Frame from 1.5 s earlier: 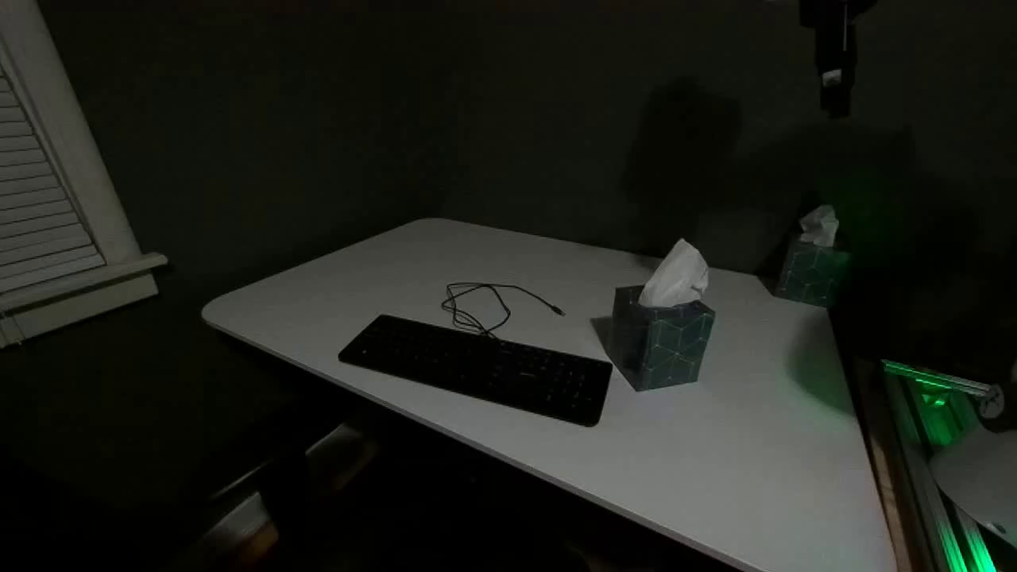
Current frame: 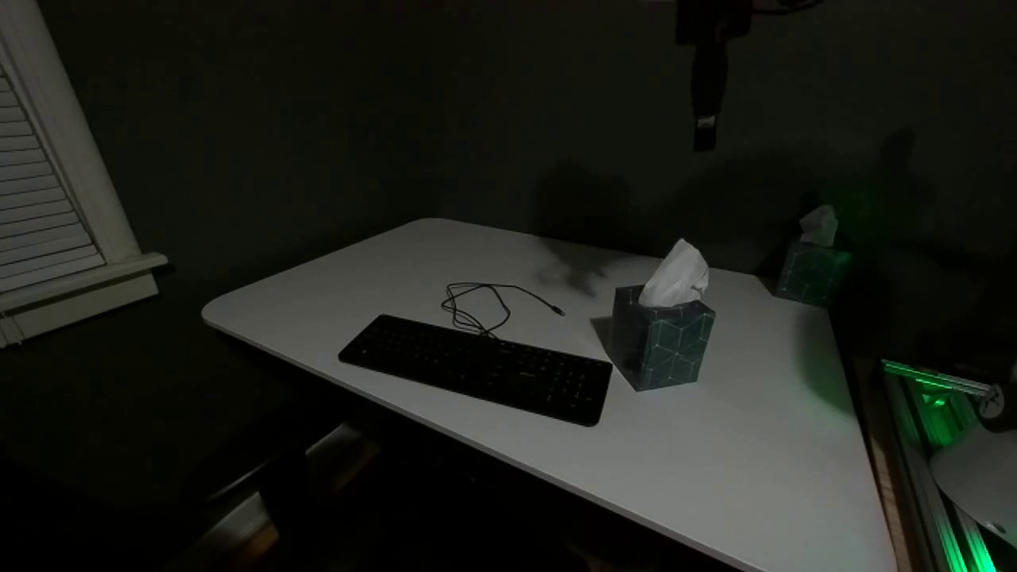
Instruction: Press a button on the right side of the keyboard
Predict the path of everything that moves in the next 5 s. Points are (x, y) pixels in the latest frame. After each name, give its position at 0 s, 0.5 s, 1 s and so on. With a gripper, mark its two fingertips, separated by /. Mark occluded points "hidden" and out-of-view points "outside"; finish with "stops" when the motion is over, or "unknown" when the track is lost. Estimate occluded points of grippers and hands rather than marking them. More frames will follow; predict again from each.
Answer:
gripper: (703, 145)/(703, 154) (637, 209)/(619, 229) (579, 237)/(544, 257) (575, 235)/(540, 255) (545, 238)/(511, 260) (484, 289)/(469, 301) (448, 323)/(448, 323) (429, 343)/(429, 343) stops

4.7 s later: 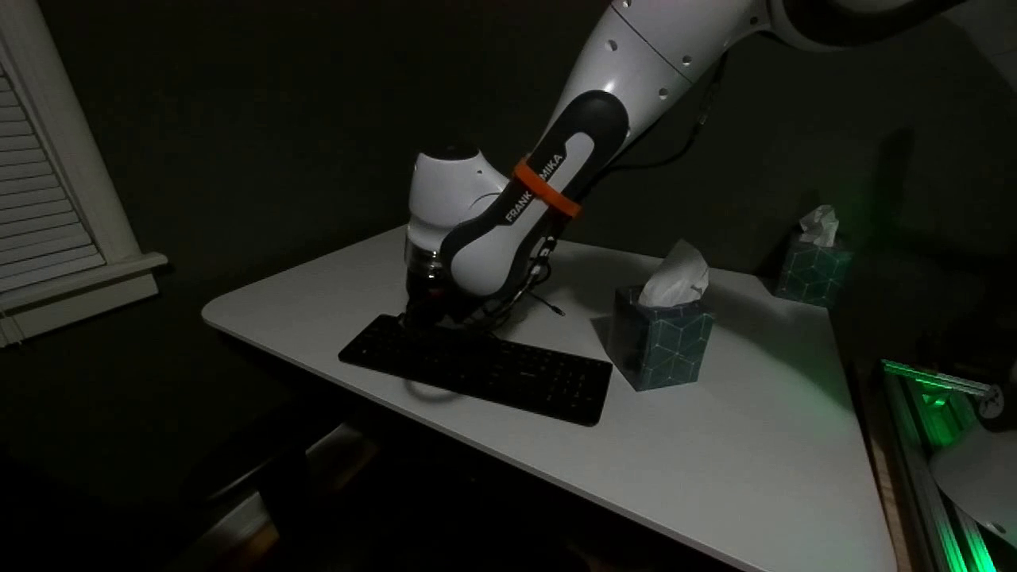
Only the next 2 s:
gripper: (422, 343)/(422, 343) (421, 345)/(421, 346) (421, 345)/(421, 345) (409, 325)/(408, 325) (462, 306)/(445, 322)

